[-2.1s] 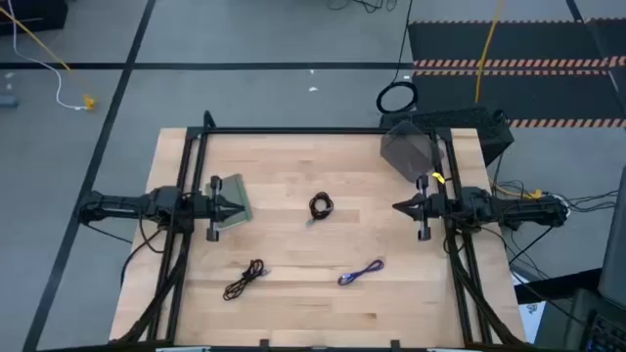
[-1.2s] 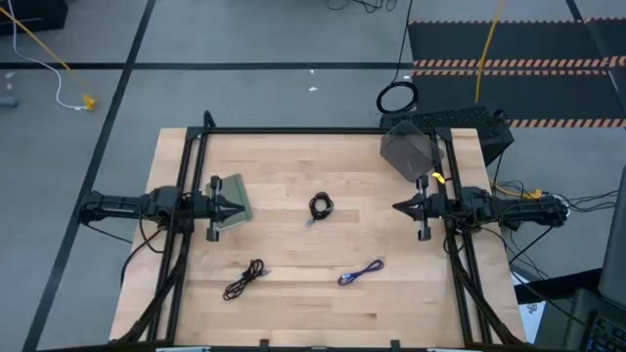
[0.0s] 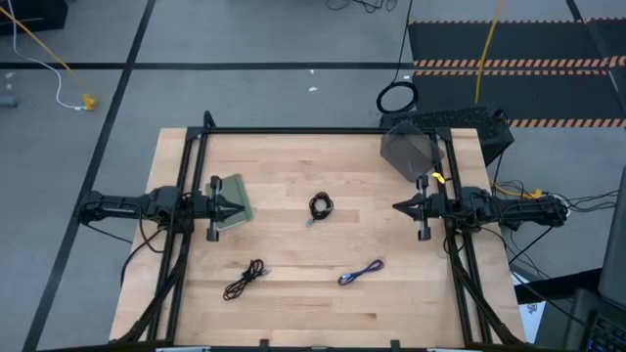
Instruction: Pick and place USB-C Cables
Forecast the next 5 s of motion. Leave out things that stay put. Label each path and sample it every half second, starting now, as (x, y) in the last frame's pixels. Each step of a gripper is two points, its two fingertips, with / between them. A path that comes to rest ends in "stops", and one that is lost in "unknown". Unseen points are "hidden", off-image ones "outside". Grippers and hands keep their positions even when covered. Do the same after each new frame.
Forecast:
robot's left gripper: (245, 209)/(245, 210) (245, 209)/(245, 210) (246, 210)/(246, 211) (246, 210)/(246, 212) (246, 208)/(246, 209) (232, 187)/(231, 189) (220, 163)/(220, 165) (236, 167)/(235, 170) (258, 185)/(258, 187) (278, 201)/(278, 202) (282, 204)/(282, 206)
robot's right gripper: (391, 208)/(391, 208) (405, 194)/(405, 194) (408, 178)/(408, 178) (408, 156)/(408, 156) (405, 151)/(405, 151) (401, 151)/(401, 151) (381, 160)/(381, 160) (378, 163)/(378, 163) (369, 184)/(369, 184) (369, 216)/(369, 216) (375, 241)/(375, 240)

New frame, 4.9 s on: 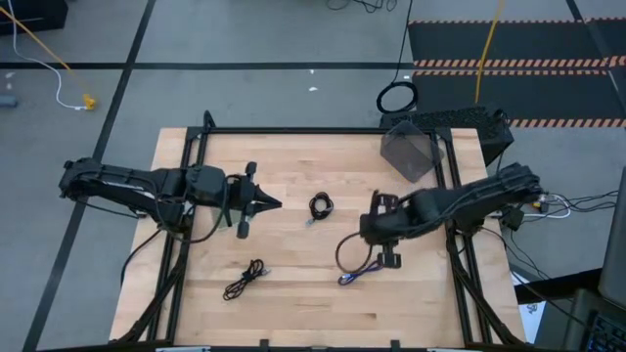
blue bundled cable: (361, 272) (361, 272) (361, 272) (361, 272) (361, 272) (360, 272) (359, 270) (367, 266) (372, 255) hidden (382, 210)
robot's right gripper: (374, 236)/(374, 236) (371, 260)/(370, 255) (370, 272)/(368, 265) (366, 277)/(364, 265) (365, 279)/(362, 268) (365, 273)/(364, 269) (364, 272)/(364, 271) (374, 267)/(374, 266) (380, 252)/(380, 251) (390, 235)/(390, 234) (393, 219)/(393, 218)

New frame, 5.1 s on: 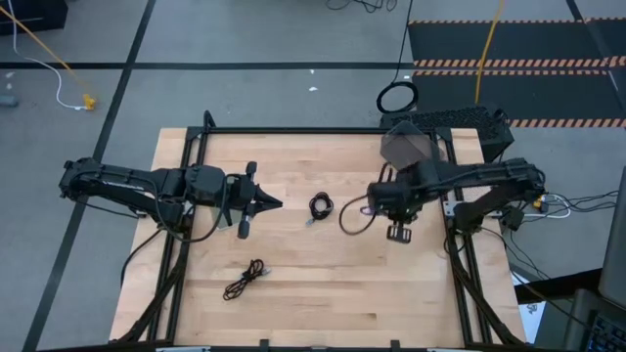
blue bundled cable: (382, 210) (388, 183) hidden (412, 137) (411, 141) (410, 147) (409, 155) stops
robot's left gripper: (283, 203)/(282, 205) (283, 203)/(283, 205) (283, 203)/(282, 205) (283, 203)/(282, 205) (283, 203)/(282, 205) (283, 203)/(282, 205) (283, 203)/(283, 204) (283, 203)/(283, 205) (284, 196)/(284, 198) (278, 205)/(278, 207) (263, 227)/(263, 229)
robot's right gripper: (395, 214)/(395, 213) (401, 173)/(402, 172) (414, 148)/(415, 147) (422, 134)/(423, 133) (413, 140)/(414, 139) (409, 151)/(409, 151) (408, 157)/(409, 157) (406, 159)/(409, 156) (404, 156)/(410, 151) (393, 171)/(399, 165) (376, 184)/(379, 176)

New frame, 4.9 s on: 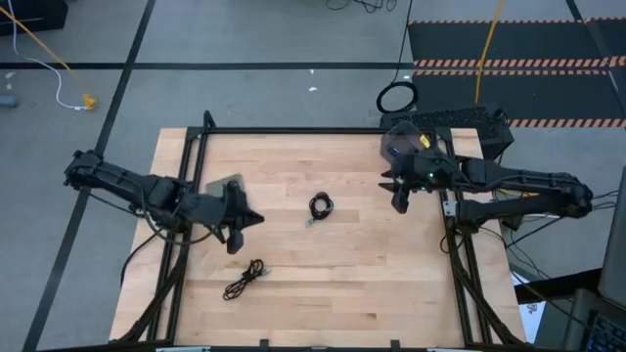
long black bundled cable: (246, 280) (246, 280) (246, 280) (246, 280) (246, 280) (243, 279) (240, 279) (236, 279) (236, 279) (239, 281) (261, 269)
robot's left gripper: (264, 219)/(264, 221) (264, 256)/(264, 258) (259, 271)/(261, 280) (257, 273)/(261, 282) (256, 275)/(262, 287) (246, 277)/(255, 292) (228, 278)/(236, 289) (225, 287)/(235, 299) (228, 290)/(234, 297) (232, 292)/(232, 293) (253, 279)/(254, 280)
robot's right gripper: (378, 183)/(381, 175) (373, 182)/(376, 173) (372, 181)/(374, 172) (372, 180)/(374, 171) (372, 180)/(374, 171) (373, 181)/(375, 172) (372, 181)/(374, 171) (373, 181)/(375, 172) (373, 181)/(375, 172) (372, 181)/(374, 171) (365, 182)/(367, 173)

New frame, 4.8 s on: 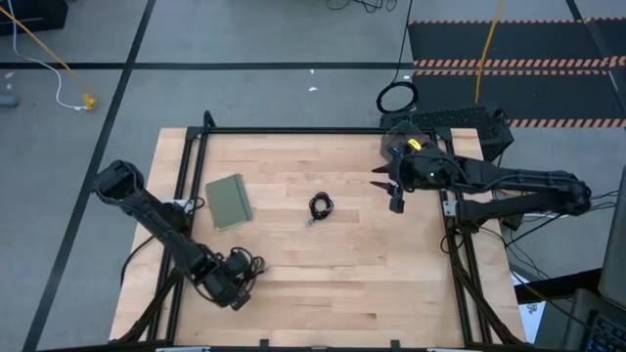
long black bundled cable: (249, 276) (278, 259) (278, 225) (279, 192) (286, 186) (297, 183) (321, 191) (323, 194) (324, 194) (321, 195) (326, 188)
robot's left gripper: (241, 286)/(242, 288) (268, 265)/(268, 267) (280, 231)/(280, 233) (272, 192)/(272, 194) (290, 192)/(290, 194) (304, 191)/(304, 193) (325, 197)/(325, 199) (336, 199)/(336, 201) stops
robot's right gripper: (370, 181)/(372, 172) (363, 184)/(364, 175) (363, 185)/(365, 176) (362, 191)/(363, 182) (352, 194)/(353, 184) (342, 198)/(342, 188) (331, 200)/(331, 189) (330, 202)/(331, 185) (328, 199)/(330, 182) (322, 197)/(323, 186) (323, 189)/(323, 184)

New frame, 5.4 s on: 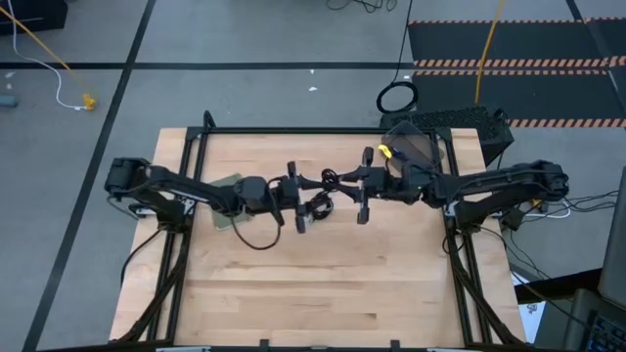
long black bundled cable: (330, 183) (345, 179) (369, 176) (384, 163) (399, 127) (408, 134) (410, 142) (413, 149) (413, 153) stops
robot's left gripper: (329, 187)/(332, 200) (308, 192)/(309, 207) stops
robot's right gripper: (330, 182)/(331, 178) (345, 180)/(346, 176) (373, 174)/(374, 170) (383, 161)/(384, 157) (393, 123)/(395, 119) (395, 119)/(397, 116) (399, 128)/(401, 126) (400, 145)/(402, 144) (401, 152)/(402, 150) (399, 152)/(401, 150) (398, 148)/(404, 142)

